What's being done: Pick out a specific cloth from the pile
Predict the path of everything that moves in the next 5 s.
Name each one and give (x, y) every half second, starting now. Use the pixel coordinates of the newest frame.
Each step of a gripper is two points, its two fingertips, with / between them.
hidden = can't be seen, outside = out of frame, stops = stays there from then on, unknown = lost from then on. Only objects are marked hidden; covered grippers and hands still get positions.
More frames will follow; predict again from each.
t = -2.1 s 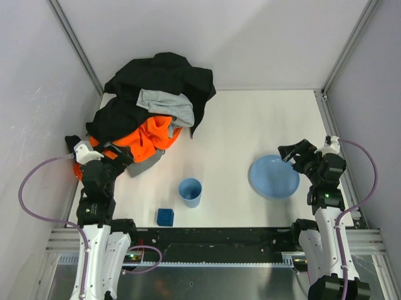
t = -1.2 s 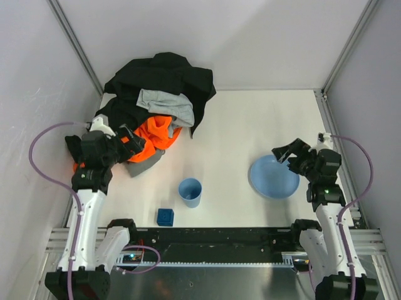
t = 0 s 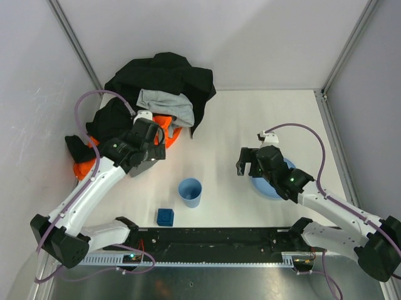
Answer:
orange cloth: (135, 141) (135, 141) (135, 141) (135, 141) (134, 141) (134, 140) (134, 127) (133, 125) (133, 125) (134, 124) (136, 123)
black cloth: (150, 96) (150, 96) (150, 96) (150, 96) (152, 95) (152, 95) (153, 89) (155, 90) (158, 92) stops
light grey cloth: (170, 107) (170, 107) (170, 107) (171, 106) (173, 107) (172, 105) (172, 95) (174, 99) (179, 103) (180, 102) (181, 100)
robot's left gripper: (135, 153)/(160, 152) (128, 165)/(151, 160) (139, 153)/(161, 151) (144, 141)/(165, 140) (150, 140)/(156, 140) (150, 137)/(151, 137) (133, 99)/(134, 99) (140, 99)/(141, 99) (152, 105)/(153, 105) (148, 105)/(159, 104) (141, 98)/(162, 94)

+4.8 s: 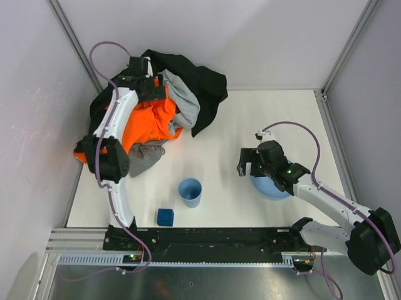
dark grey cloth: (143, 154) (143, 154) (143, 154) (142, 154) (142, 154) (142, 154) (142, 154) (142, 154) (138, 150) stops
orange cloth: (135, 124) (137, 123) (138, 121) (138, 121) (138, 119) (140, 117) (141, 116) (143, 117) (141, 114) stops
robot's left gripper: (144, 101)/(164, 98) (137, 115)/(159, 111) (125, 158)/(146, 151) (118, 158)/(135, 152) (122, 148)/(124, 147) (117, 131)/(117, 131) (122, 107)/(122, 107) (140, 111)/(140, 111) (140, 107)/(140, 107) (131, 112)/(143, 105) (124, 131)/(141, 121)
robot's right gripper: (238, 167)/(258, 166) (236, 169)/(256, 167) (236, 174)/(256, 173) (237, 175)/(257, 174) (238, 175)/(258, 174) (236, 175)/(256, 174) (237, 174)/(257, 173) (237, 174)/(257, 173) (233, 174)/(252, 174) (230, 175)/(249, 174) (223, 177)/(242, 175)

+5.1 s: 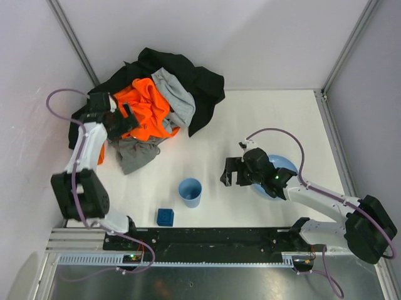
dark grey cloth: (136, 151) (136, 151) (136, 151) (136, 151) (136, 151) (136, 151) (137, 152) (141, 153) (151, 156) (153, 158) (155, 158)
orange cloth: (139, 112) (138, 113) (137, 113) (137, 113) (137, 113) (136, 113) (136, 113) (138, 114) (143, 117) (143, 120) (141, 123)
light grey cloth: (175, 99) (175, 99) (175, 99) (175, 99) (175, 99) (176, 99) (177, 100) (180, 102) (184, 101) stops
robot's left gripper: (124, 138)/(141, 127) (126, 158)/(144, 148) (122, 151)/(141, 143) (123, 151)/(142, 144) (124, 152)/(143, 144) (125, 152)/(144, 145) (126, 152)/(145, 145) (126, 152)/(145, 145) (129, 152)/(147, 146) (156, 140)/(167, 136) (171, 135)/(178, 133)
robot's right gripper: (221, 178)/(240, 176) (213, 178)/(231, 175) (191, 167)/(209, 165) (167, 160)/(183, 161) (147, 154)/(160, 158) (141, 151)/(153, 159) (147, 155)/(148, 157) (153, 159)/(154, 160) (164, 159)/(165, 160) (167, 160)/(168, 161) (169, 161)/(170, 162)

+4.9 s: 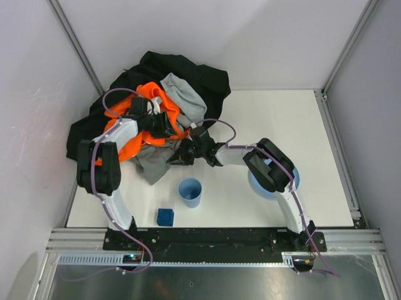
dark grey cloth: (154, 159) (158, 153) (171, 145) (206, 129) (249, 115) (264, 114) (263, 115) (262, 117) (262, 118) (265, 99) (286, 91)
orange cloth: (142, 123) (137, 119) (134, 117) (133, 118) (133, 118) (133, 119) (133, 120) (129, 121) stops
light grey cloth: (185, 101) (181, 100) (178, 100) (175, 99) (176, 101) stops
robot's left gripper: (171, 136)/(178, 134) (162, 132)/(166, 129) (158, 132)/(162, 128) (153, 134)/(158, 130) (152, 134)/(158, 130) (152, 135)/(158, 130) (139, 129)/(153, 120) (143, 130)/(163, 126) (145, 143)/(167, 146) (141, 148)/(163, 151) (140, 147)/(162, 151)
robot's right gripper: (169, 161)/(170, 162) (173, 154)/(173, 154) (186, 135)/(187, 136) (220, 104)/(221, 104) (265, 85)/(266, 86) (272, 86)/(273, 87) (271, 87)/(272, 88) (272, 89)/(273, 89) (273, 91)/(274, 92) (274, 69)/(275, 69) (299, 48)/(300, 49)

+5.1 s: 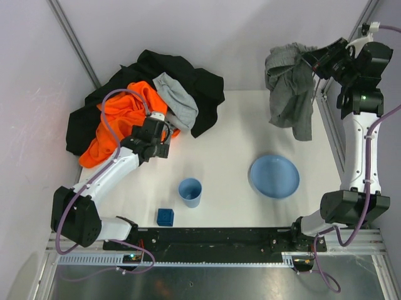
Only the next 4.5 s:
dark grey cloth: (291, 88) (286, 124) (281, 130) stops
robot's left gripper: (140, 148)/(162, 151) (140, 148)/(162, 151) (140, 148)/(162, 151) (140, 148)/(162, 151) (139, 149)/(161, 152) (139, 148)/(161, 151) (145, 150)/(167, 153) (157, 144)/(177, 148) (141, 153)/(162, 157) (132, 158)/(155, 159)
robot's right gripper: (303, 54)/(303, 55) (290, 106)/(290, 107) (283, 135)/(284, 136) (281, 141)/(282, 142) (279, 132)/(290, 140) (269, 126)/(286, 135) (258, 130)/(277, 136) (266, 140)/(285, 145) (274, 152)/(294, 155) (276, 153)/(296, 156)

